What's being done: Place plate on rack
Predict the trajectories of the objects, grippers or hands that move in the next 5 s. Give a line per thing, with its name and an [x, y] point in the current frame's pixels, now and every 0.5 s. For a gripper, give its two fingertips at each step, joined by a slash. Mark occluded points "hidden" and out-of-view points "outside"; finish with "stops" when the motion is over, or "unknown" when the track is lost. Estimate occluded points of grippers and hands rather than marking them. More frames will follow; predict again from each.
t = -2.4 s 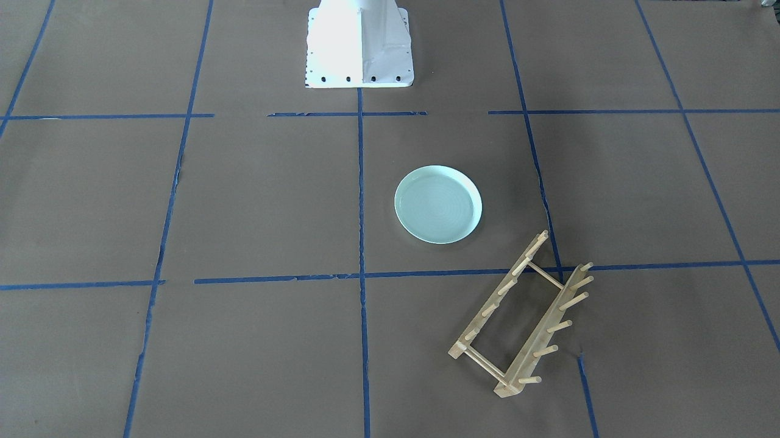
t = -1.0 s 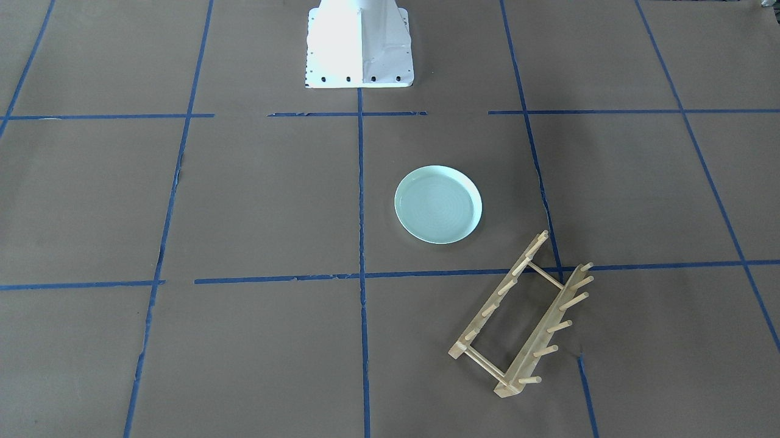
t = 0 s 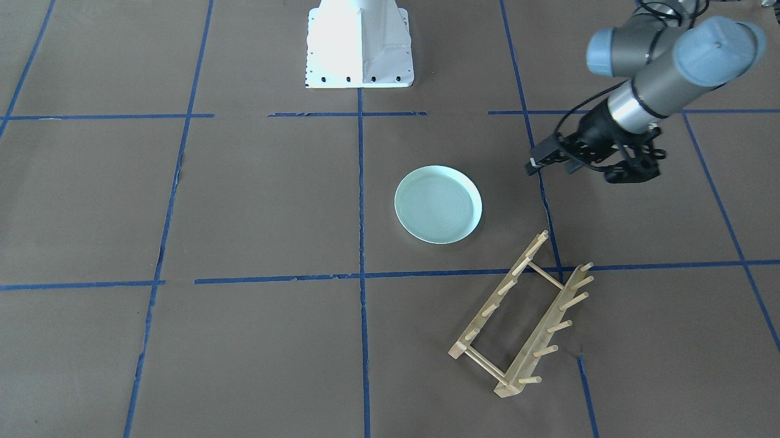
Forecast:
pale green plate: [438, 204] [438, 204] [438, 204] [437, 203] [437, 200] [437, 197] [437, 196] [441, 199] [470, 223] [512, 260] [555, 296]
robot's left gripper: [560, 171]/[524, 172] [449, 181]/[408, 191] [418, 201]/[382, 212] [417, 206]/[386, 215] [415, 206]/[391, 212] [406, 206]/[397, 208] [395, 202]/[394, 203] [405, 192]/[404, 193] [454, 202]/[453, 202] [526, 229]/[526, 229] [573, 273]/[573, 273]

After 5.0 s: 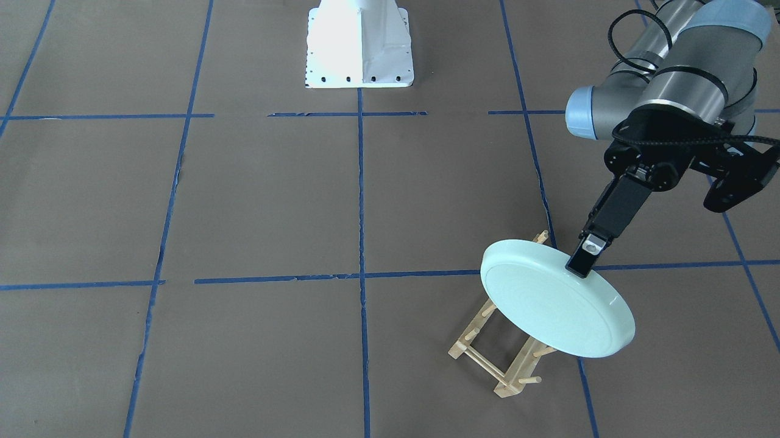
pale green plate: [557, 298] [552, 308] [548, 318] [543, 325] [536, 327] [532, 328] [529, 330] [525, 332] [522, 336] [519, 340] [516, 344]
robot's left gripper: [575, 276]/[575, 276] [583, 307]/[583, 307] [568, 312]/[569, 312] [555, 313]/[555, 313] [544, 316]/[544, 316] [542, 322]/[542, 322] [537, 326]/[537, 326] [530, 323]/[530, 324] [535, 320]/[529, 320] [613, 285]/[583, 286] [744, 237]/[695, 234]

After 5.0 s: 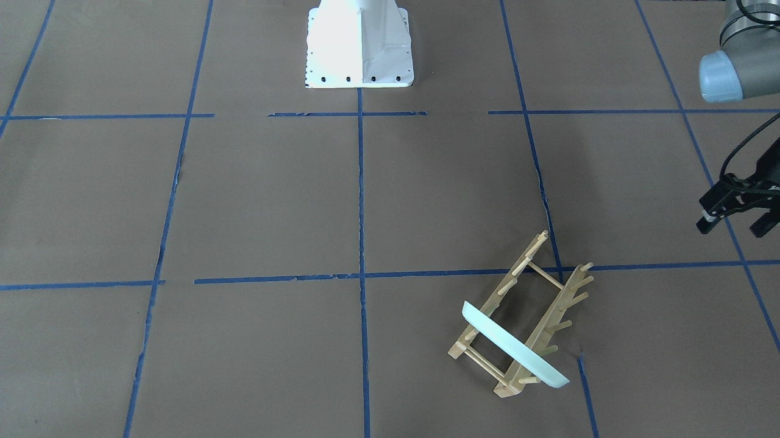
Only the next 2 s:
robot's left gripper: [751, 235]/[702, 231] outside outside outside outside

